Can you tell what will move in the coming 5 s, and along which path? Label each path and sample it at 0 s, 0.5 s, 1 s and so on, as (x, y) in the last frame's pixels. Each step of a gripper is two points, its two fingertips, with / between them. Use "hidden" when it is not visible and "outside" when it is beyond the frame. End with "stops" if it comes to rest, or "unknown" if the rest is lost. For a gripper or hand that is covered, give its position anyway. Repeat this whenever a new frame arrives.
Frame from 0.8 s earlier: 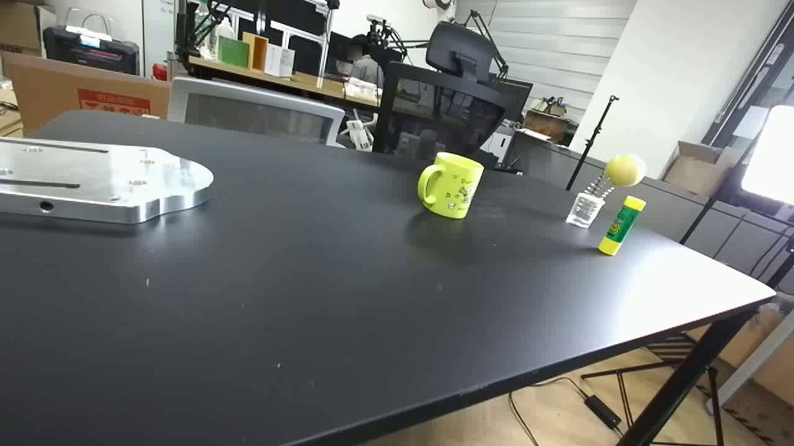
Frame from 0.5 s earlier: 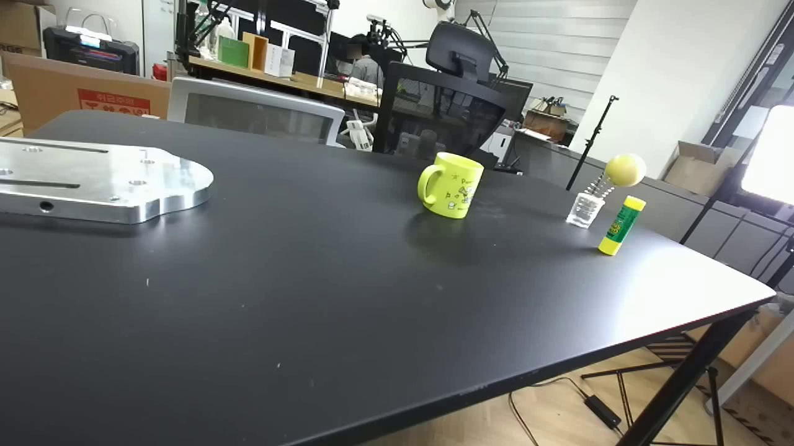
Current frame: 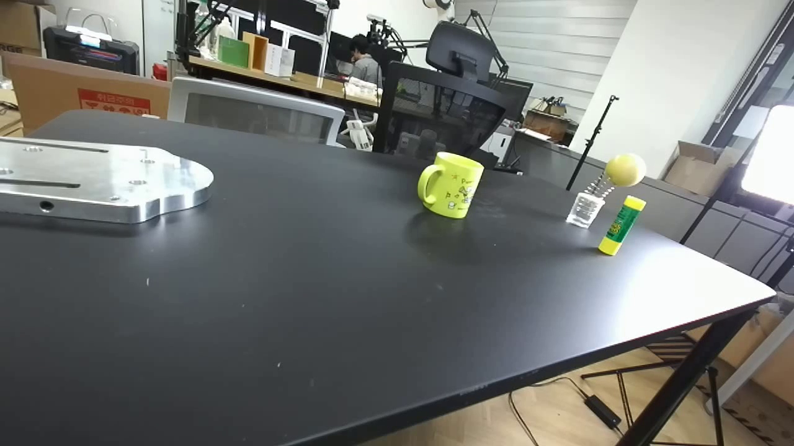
green and yellow glue stick: (622, 225) (622, 225) (622, 225) (622, 225) (622, 225) (622, 225) (622, 225) (618, 224) (637, 207) (679, 170) (677, 152)
gripper: outside outside (726, 114)/(727, 111) (706, 118)/(700, 116) (664, 166)/(653, 165) (646, 193)/(634, 195) (641, 215)/(630, 217) (631, 222)/(626, 223) (638, 206)/(633, 207) (698, 160)/(698, 159) (710, 151)/(711, 150)

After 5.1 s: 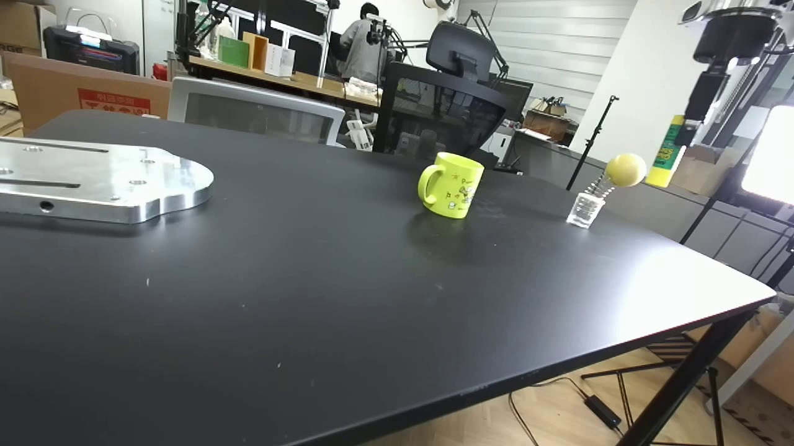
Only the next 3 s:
green and yellow glue stick: (670, 151) (579, 135) (538, 128) (500, 121) (474, 119) (470, 135) (465, 162)
gripper: (681, 146)/(680, 145) (591, 131)/(587, 132) (519, 118)/(516, 118) (485, 110)/(483, 110) (483, 115)/(482, 115) (479, 126)/(479, 127) (470, 154)/(470, 156)

